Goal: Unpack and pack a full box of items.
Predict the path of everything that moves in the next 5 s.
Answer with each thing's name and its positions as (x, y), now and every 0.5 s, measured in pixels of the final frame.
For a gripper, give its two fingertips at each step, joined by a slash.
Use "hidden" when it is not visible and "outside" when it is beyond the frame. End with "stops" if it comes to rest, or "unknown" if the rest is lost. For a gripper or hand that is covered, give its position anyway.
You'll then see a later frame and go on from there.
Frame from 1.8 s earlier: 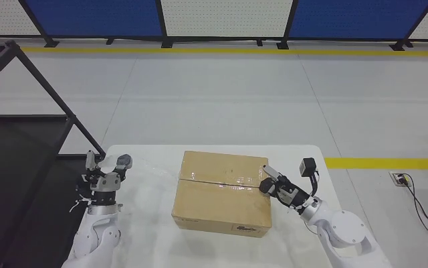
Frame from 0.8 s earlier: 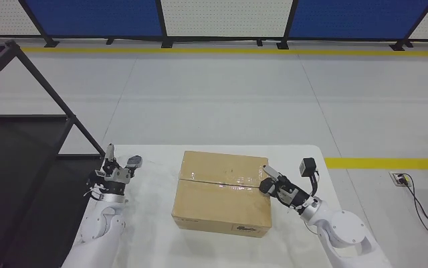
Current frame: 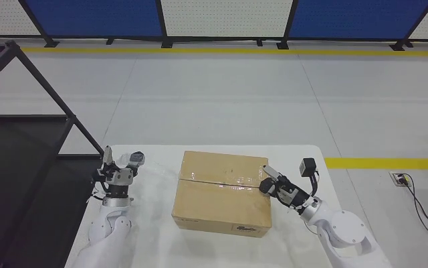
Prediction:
clear packing tape strip: (203, 175) (203, 174) (203, 173) (205, 172) (208, 172) (216, 173) (222, 175) (226, 175) (231, 176) stops
robot's left gripper: (141, 153)/(105, 147) (141, 151)/(101, 148) (140, 145)/(98, 146) (139, 141)/(97, 141) (152, 142)/(112, 140) (180, 145)/(147, 140) (202, 153)/(177, 145) (216, 158)/(195, 149) (221, 161)/(203, 152) stops

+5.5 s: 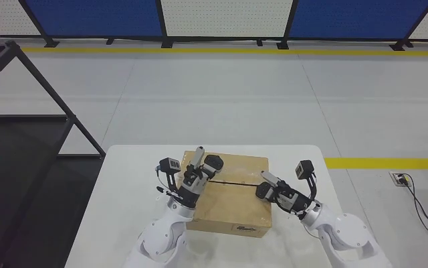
clear packing tape strip: (229, 178) (229, 178) (229, 178) (228, 177) (227, 176) (225, 176) (220, 177) (219, 179) (221, 180) stops
robot's left gripper: (217, 158)/(199, 148) (221, 160)/(207, 150) (224, 161)/(212, 151) (223, 160)/(211, 149) (223, 159)/(210, 148) (209, 157)/(192, 147) (166, 163)/(145, 150) (172, 169)/(154, 153) (181, 169)/(172, 151) (182, 170)/(175, 153) (183, 172)/(176, 154)
robot's right gripper: (264, 170)/(258, 188) (264, 170)/(258, 187) (265, 167)/(259, 185) (257, 169)/(256, 173) (257, 171)/(257, 171) (257, 172)/(257, 173) (258, 176)/(258, 176) stops

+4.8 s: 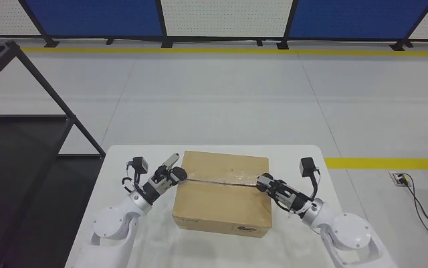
robot's right gripper: (257, 176)/(257, 176) (257, 179)/(257, 179) (259, 177)/(262, 184) (265, 174)/(269, 184) (289, 164)/(285, 182) (270, 165)/(264, 179) (269, 164)/(263, 179) (269, 164)/(263, 179) (269, 164)/(263, 179) (269, 164)/(263, 179) (366, 186)/(327, 200)

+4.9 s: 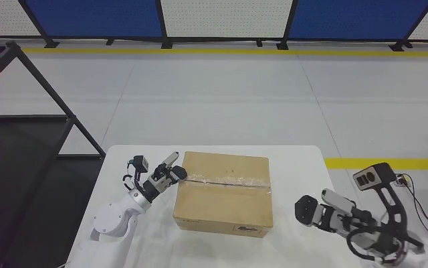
robot's right gripper: (325, 190)/(295, 204) (354, 174)/(325, 195) (338, 166)/(315, 191) (275, 145)/(271, 175) (265, 146)/(263, 177) (236, 149)/(241, 178) (220, 157)/(229, 183) (216, 157)/(227, 183) (228, 159)/(237, 185) (245, 158)/(250, 185) (264, 162)/(266, 190)

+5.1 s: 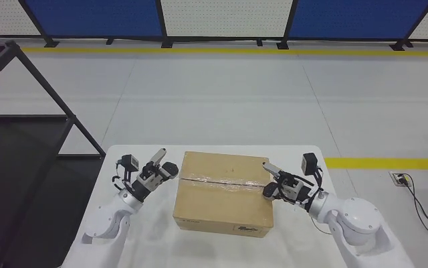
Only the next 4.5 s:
robot's left gripper: (175, 167)/(163, 149) (153, 164)/(132, 148) (143, 168)/(114, 152) (143, 173)/(110, 158) (138, 171)/(101, 156) stops
robot's right gripper: (264, 161)/(265, 189) (257, 166)/(255, 192) (197, 161)/(207, 186) (176, 152)/(188, 178) (174, 151)/(184, 178) (173, 154)/(186, 180) (190, 154)/(199, 180) (211, 158)/(218, 184) (241, 160)/(241, 187) (275, 164)/(267, 190)

